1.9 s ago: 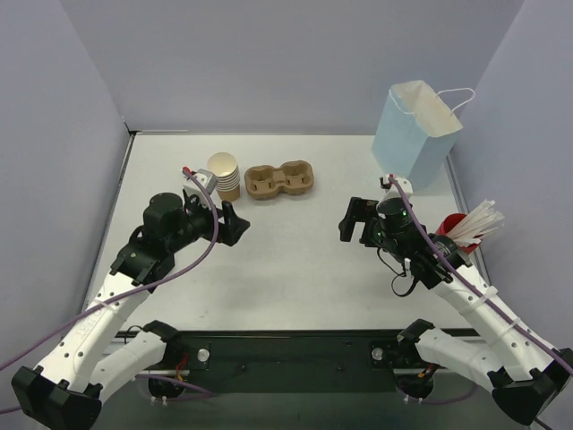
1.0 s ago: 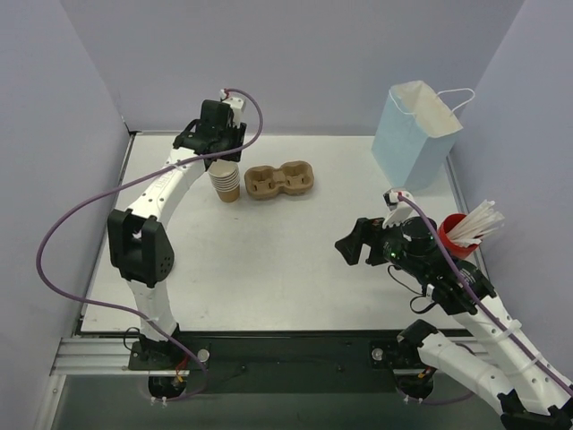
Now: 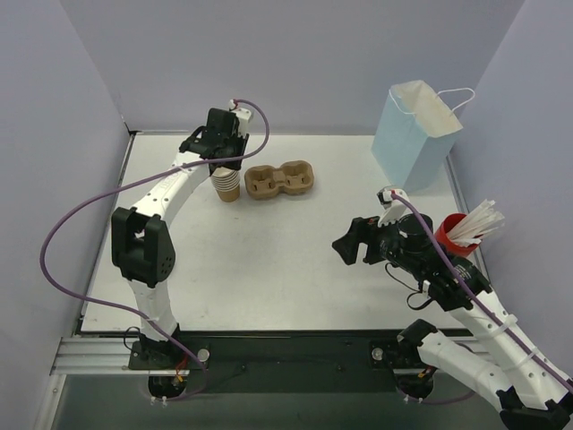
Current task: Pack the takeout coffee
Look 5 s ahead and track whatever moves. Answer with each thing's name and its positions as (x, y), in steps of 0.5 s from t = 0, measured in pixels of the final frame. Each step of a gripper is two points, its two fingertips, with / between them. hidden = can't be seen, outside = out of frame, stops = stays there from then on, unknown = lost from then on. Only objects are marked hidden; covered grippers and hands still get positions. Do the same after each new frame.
brown paper cup: (224, 168) (225, 165) (224, 159) (224, 155) hidden (291, 250) stops
robot's left gripper: (231, 159)/(239, 162) (236, 162)/(236, 162) (231, 157)/(231, 157) (236, 135)/(236, 135) (292, 210)/(292, 210) (305, 250)/(305, 250) (297, 244)/(309, 253) (194, 199)/(210, 198) (106, 249)/(116, 236) (112, 256)/(120, 241) (123, 262)/(131, 249)
robot's right gripper: (333, 243)/(356, 237) (334, 243)/(357, 237) (334, 243)/(357, 237) (336, 243)/(359, 237) (342, 250)/(365, 244) (345, 255)/(367, 249) (347, 257)/(369, 250) (347, 257)/(369, 250) (344, 257)/(366, 251) (337, 254)/(359, 248) (334, 252)/(357, 246)

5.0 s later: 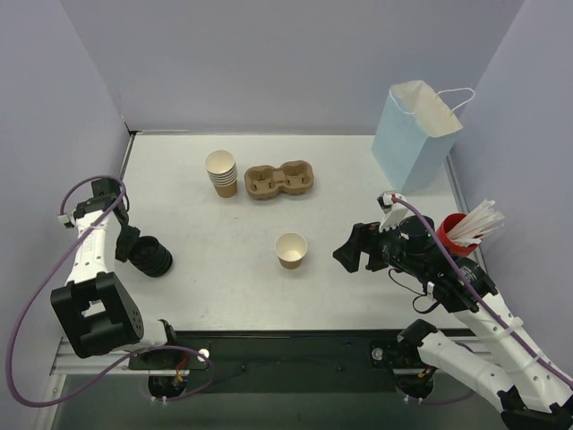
black cup lid: (142, 250) (139, 244) (139, 239) (218, 208) (248, 208) (262, 214) (276, 219) (285, 221) (293, 222) (299, 227) (290, 239)
robot's left gripper: (123, 263)/(131, 249) (129, 261)/(132, 256) (129, 254)/(132, 250) (205, 209)/(208, 207) (266, 215)/(268, 214) (275, 215)/(276, 213) (278, 222)/(279, 221) (280, 225)/(282, 222) (241, 199)/(263, 193) (183, 214)/(213, 209) (175, 219)/(205, 216)
robot's right gripper: (334, 252)/(357, 246) (335, 252)/(358, 246) (334, 250)/(357, 245) (305, 223)/(323, 216) (292, 211)/(305, 204) (286, 218)/(298, 206) (286, 216)/(295, 206) (289, 212)/(290, 212) (315, 209)/(316, 208) (310, 226)/(311, 226) (299, 237)/(300, 237)

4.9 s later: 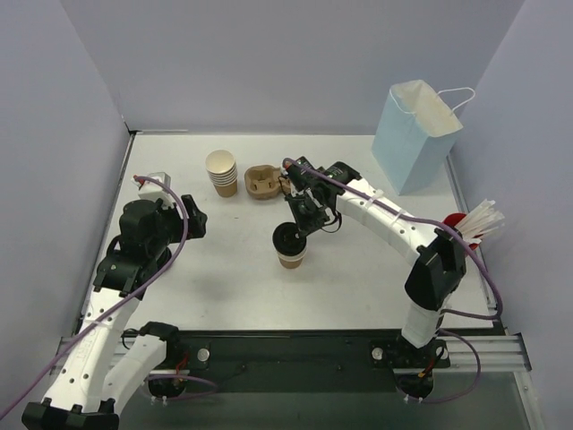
black cup lid: (289, 238) (292, 244) (290, 246) (288, 247) (286, 248) (286, 248) (286, 248) (286, 248) (287, 247) (287, 246) (280, 246)
robot's left gripper: (175, 219)/(205, 216) (175, 219)/(206, 216) (175, 219)/(206, 216) (189, 219)/(215, 218) (232, 232)/(251, 230) (243, 240)/(260, 237) (256, 244)/(269, 242) (261, 250)/(273, 248) (264, 249)/(273, 248) (263, 249)/(273, 246) (256, 237)/(273, 234)
robot's right gripper: (300, 236)/(301, 236) (303, 240)/(303, 240) (300, 242)/(300, 242) (300, 242)/(300, 241) (294, 241)/(302, 238) (294, 240)/(308, 236) (285, 242)/(301, 238) (286, 247)/(297, 243) (288, 246)/(297, 244) (289, 245)/(297, 244) (282, 244)/(289, 245)

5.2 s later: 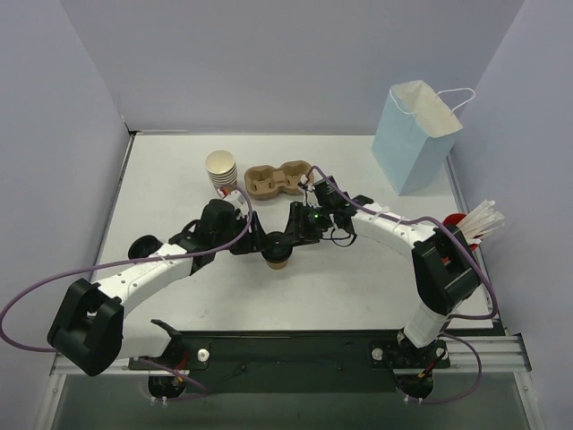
robot's left gripper: (257, 245)/(273, 243) (263, 245)/(277, 244) (265, 243)/(278, 242) (266, 242)/(279, 242) (267, 241)/(280, 241) (267, 239)/(281, 238) (249, 214)/(275, 213) (176, 222)/(209, 217) (164, 224)/(199, 218) stops
robot's right gripper: (281, 244)/(288, 245) (284, 243)/(293, 244) (296, 233)/(301, 234) (294, 239)/(298, 240) (295, 240)/(298, 241) (296, 237)/(302, 239) (298, 228)/(317, 230) (269, 230)/(294, 224) (267, 241)/(288, 233) (268, 239)/(292, 231) (268, 238)/(294, 230)

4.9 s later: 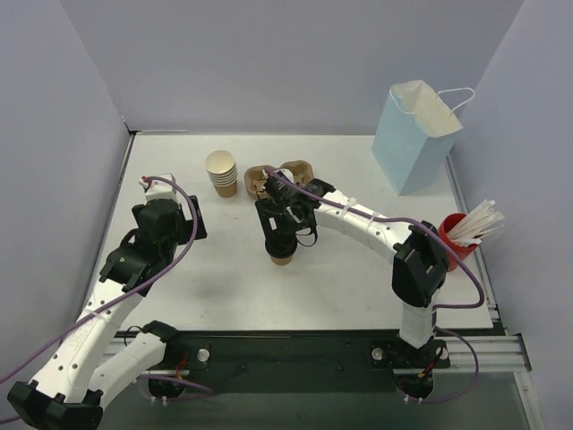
brown paper cup: (281, 248) (281, 248) (281, 248) (281, 248) (283, 246) (286, 244) (336, 226) (383, 221) stops
black cup lid: (281, 244) (281, 244) (281, 244) (281, 243) (283, 242) (286, 238) (337, 220) (383, 215) stops
robot's right gripper: (270, 236)/(295, 228) (266, 241)/(292, 232) (267, 243)/(290, 235) (267, 243)/(293, 234) (267, 243)/(294, 233) (271, 244)/(293, 236) (330, 216)/(352, 216) (370, 212)/(396, 218) (375, 203)/(405, 210) (437, 140)/(459, 157) (440, 121)/(458, 140)

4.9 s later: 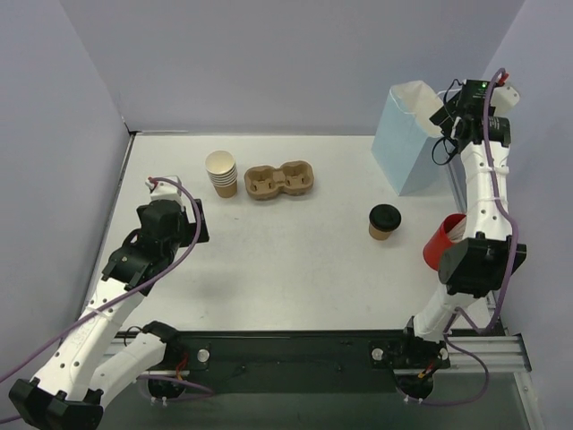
light blue paper bag: (416, 137) (416, 137) (415, 137) (410, 139) (382, 125) (319, 164) (291, 218) (276, 226) (262, 234) (254, 234) (243, 236)
robot's left gripper: (168, 227)/(203, 223) (170, 227)/(204, 223) (171, 227)/(205, 223) (171, 227)/(205, 223) (171, 227)/(205, 223) (165, 227)/(199, 221) (164, 226)/(198, 221) (167, 213)/(202, 209) (179, 203)/(208, 200) (203, 213)/(208, 213) (189, 222)/(189, 222)
robot's right gripper: (441, 121)/(459, 140) (435, 128)/(450, 144) (441, 133)/(441, 133) (437, 118)/(437, 118) (413, 97)/(413, 97) (347, 160)/(347, 160) (338, 204)/(339, 205) (311, 211)/(312, 211) (290, 208)/(307, 210) (308, 160)/(328, 163) (285, 159)/(305, 162)

